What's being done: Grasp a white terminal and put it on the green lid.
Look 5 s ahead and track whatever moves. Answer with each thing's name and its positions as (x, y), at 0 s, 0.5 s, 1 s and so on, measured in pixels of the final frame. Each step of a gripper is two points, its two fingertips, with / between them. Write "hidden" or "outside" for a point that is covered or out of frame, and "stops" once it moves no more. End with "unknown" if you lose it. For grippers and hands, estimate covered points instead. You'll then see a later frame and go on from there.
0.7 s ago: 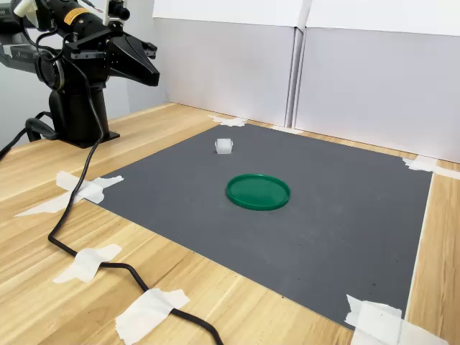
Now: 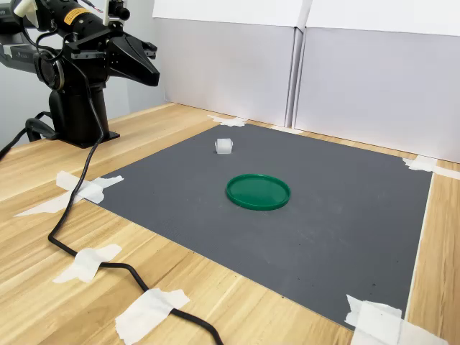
black robot gripper: (156, 80)/(158, 78) (156, 80)/(158, 78) (156, 80)/(158, 78) (154, 78)/(156, 76) (150, 74)/(152, 72) (146, 69)/(148, 68) (156, 87)/(158, 85) (164, 113)/(180, 100) (185, 127)/(201, 111) (209, 137)/(221, 123) (215, 148)/(228, 133)

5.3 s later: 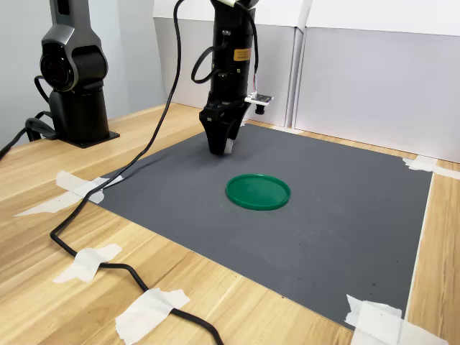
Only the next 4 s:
white terminal: (224, 146) (224, 146) (224, 146) (225, 142) (242, 142) (248, 165) (250, 180) stops
black robot gripper: (216, 153)/(230, 139) (221, 155)/(234, 140) (220, 156)/(229, 145) (224, 152)/(229, 144) (244, 151)/(246, 144) (252, 171)/(255, 161) (254, 150)/(259, 138) (249, 75)/(253, 68) (207, 55)/(210, 51)

